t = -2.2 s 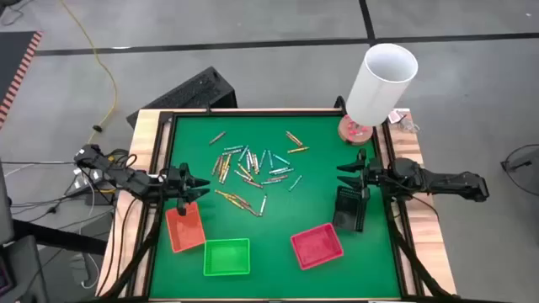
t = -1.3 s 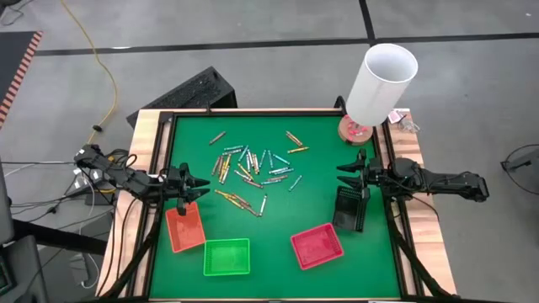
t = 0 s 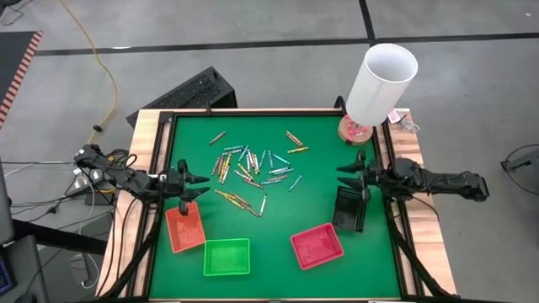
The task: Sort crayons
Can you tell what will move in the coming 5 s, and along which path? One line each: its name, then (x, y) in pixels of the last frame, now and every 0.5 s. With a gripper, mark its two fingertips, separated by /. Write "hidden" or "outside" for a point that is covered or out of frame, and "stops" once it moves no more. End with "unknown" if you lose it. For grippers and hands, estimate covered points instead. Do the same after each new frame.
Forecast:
robot's left gripper: (208, 181)/(209, 188) (208, 181)/(209, 188) (207, 178)/(207, 185) (199, 163)/(200, 170) (202, 166)/(203, 173) stops
robot's right gripper: (333, 180)/(333, 171) (338, 158)/(338, 153) (328, 142)/(332, 134) (294, 147)/(297, 137) (292, 147)/(294, 138) (296, 156)/(297, 147) (299, 152)/(299, 144) (291, 150)/(290, 143) (292, 153)/(290, 147) (293, 156)/(291, 150) (293, 153)/(293, 153)

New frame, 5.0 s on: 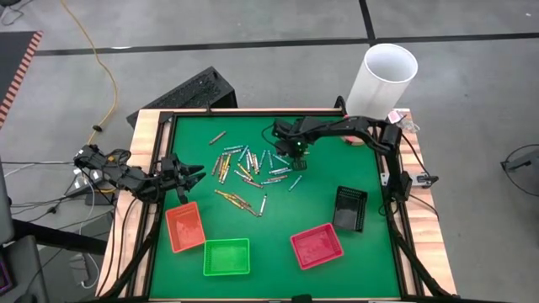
yellow crayon: (298, 152) (300, 143) hidden hidden hidden hidden hidden (355, 211) (355, 211) (351, 211) (349, 210)
robot's right gripper: (293, 153)/(293, 153) (293, 141)/(293, 141) (327, 153)/(327, 153) (346, 176)/(346, 176) (352, 200)/(352, 200) (352, 204)/(352, 204) (355, 203)/(355, 203) (357, 202)/(357, 202) (356, 201)/(357, 201) (354, 201)/(357, 201) (344, 202)/(347, 202)

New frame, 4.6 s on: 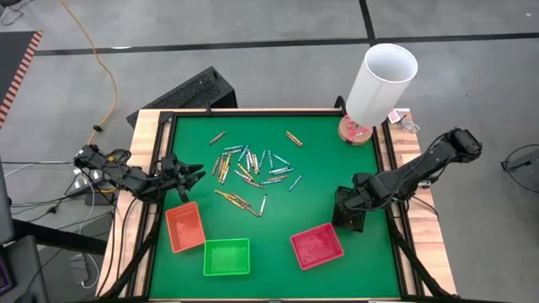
teal crayon: (262, 158) (262, 158) (262, 158) hidden hidden hidden hidden (261, 156) (260, 150) (259, 145) (258, 141)
robot's right gripper: (354, 201)/(357, 202) (341, 200)/(344, 200) (301, 176)/(303, 174) (272, 175)/(273, 172) (256, 179)/(256, 175) (254, 182)/(254, 178) (254, 185)/(255, 181) (259, 188)/(259, 183) (260, 184)/(260, 184) (244, 181)/(244, 181) (225, 188)/(225, 188)

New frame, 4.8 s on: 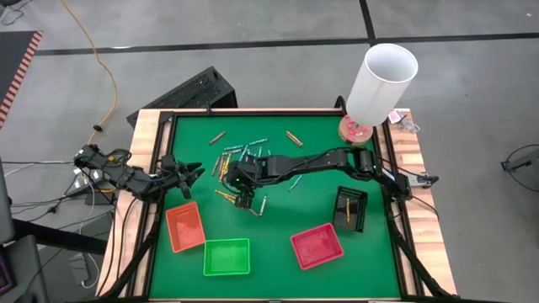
brown crayon: hidden hidden hidden (199, 204) (190, 213) (187, 224) (188, 226) (188, 225) (189, 227) stops
robot's left gripper: (201, 164)/(204, 169) (200, 162)/(203, 167) (198, 158)/(201, 164) (196, 155)/(199, 160) (194, 152)/(197, 157) stops
robot's right gripper: (235, 185)/(235, 185) (220, 190)/(220, 190) (211, 197)/(211, 197) (201, 204)/(201, 204) (191, 216)/(191, 216) (190, 226)/(190, 226) (191, 226)/(191, 226) (192, 224)/(192, 223) (192, 225)/(191, 222) (196, 217)/(196, 214) (224, 192)/(225, 188)

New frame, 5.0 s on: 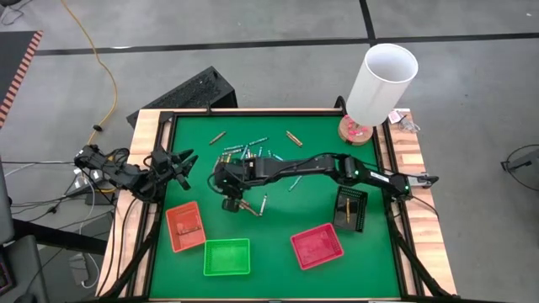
brown crayon: (241, 199) hidden hidden hidden hidden hidden hidden hidden hidden (196, 206) (186, 218)
robot's right gripper: (224, 192)/(225, 188) (235, 195)/(236, 192) (236, 195)/(237, 192) (240, 199)/(241, 196) (243, 197)/(243, 197) (242, 194)/(242, 194) (239, 187)/(239, 187) (224, 188)/(224, 188) (205, 192)/(205, 192) (192, 206)/(192, 206) (185, 217)/(185, 217)

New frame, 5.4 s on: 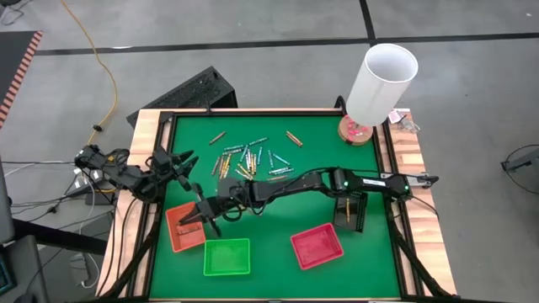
robot's left gripper: (193, 151)/(197, 157) (193, 153)/(198, 159) (181, 139)/(187, 143) (163, 121)/(169, 125) stops

